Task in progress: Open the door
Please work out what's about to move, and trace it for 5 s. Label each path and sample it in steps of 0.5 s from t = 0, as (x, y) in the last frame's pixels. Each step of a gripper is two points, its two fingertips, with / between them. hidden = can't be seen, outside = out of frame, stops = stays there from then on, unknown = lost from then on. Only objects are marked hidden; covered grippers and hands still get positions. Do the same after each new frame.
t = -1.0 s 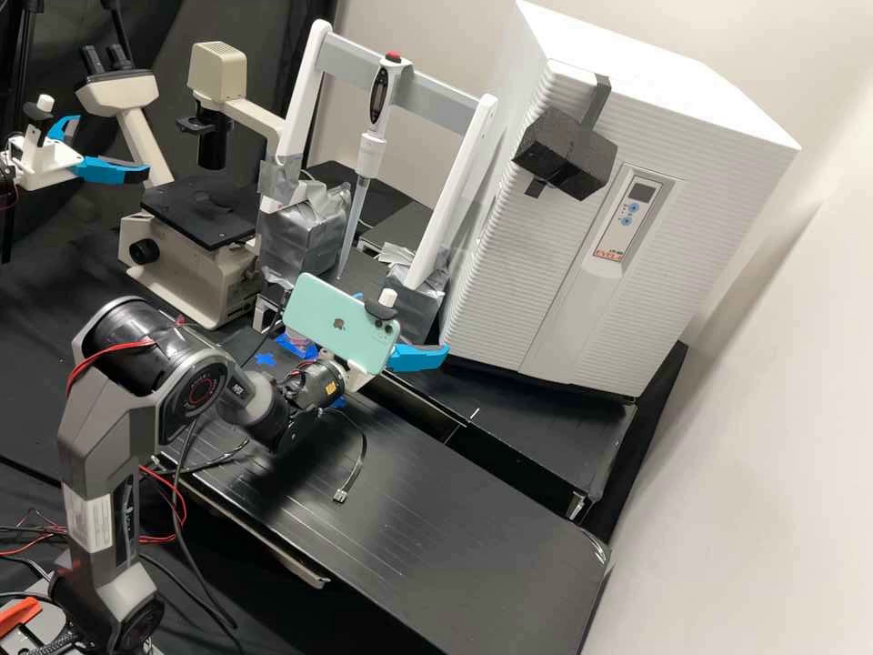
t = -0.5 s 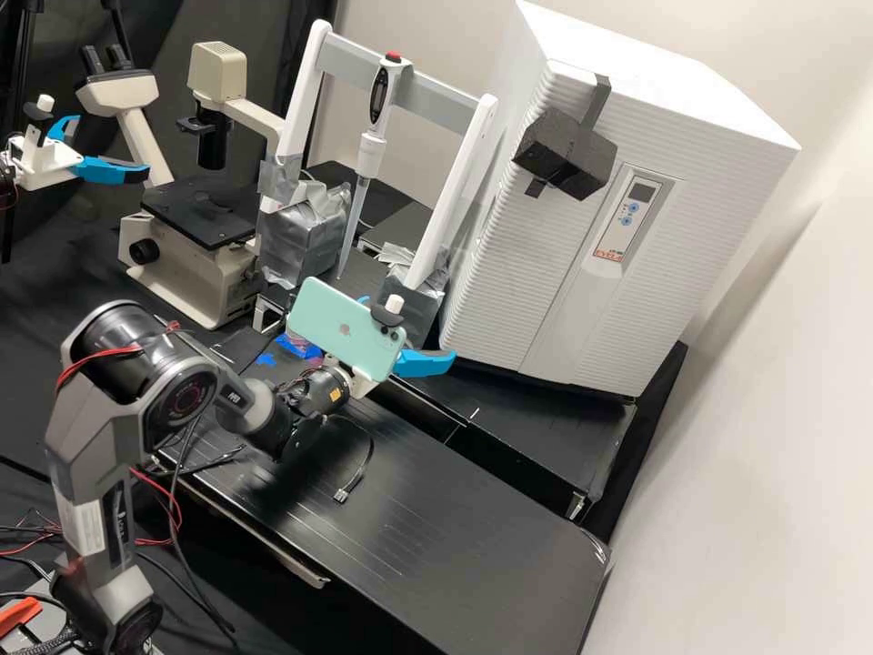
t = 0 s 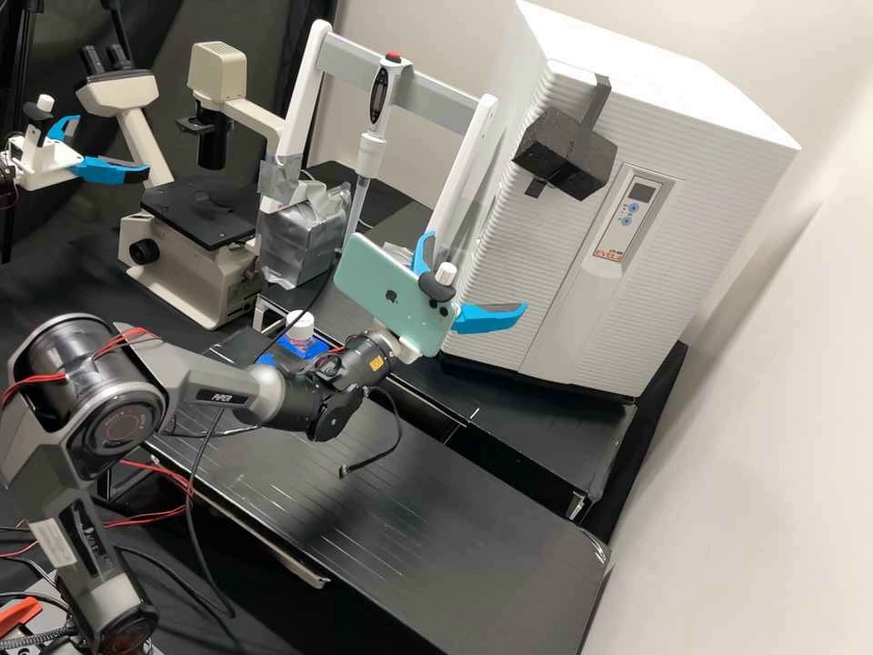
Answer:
white ribbed incubator door: (606, 235) (606, 235) (606, 235) (606, 235) (606, 235) (606, 235) (606, 235) (611, 240) (624, 253) (637, 265) (651, 281)
right gripper: (434, 233)/(527, 306) (471, 210)/(562, 284) (479, 203)/(567, 271) (489, 208)/(561, 264) (493, 206)/(551, 250) (494, 207)/(545, 245) (495, 208)/(540, 239) (502, 225)/(539, 251) (520, 267)/(545, 288) (524, 307)/(537, 323) (464, 292)/(485, 310)

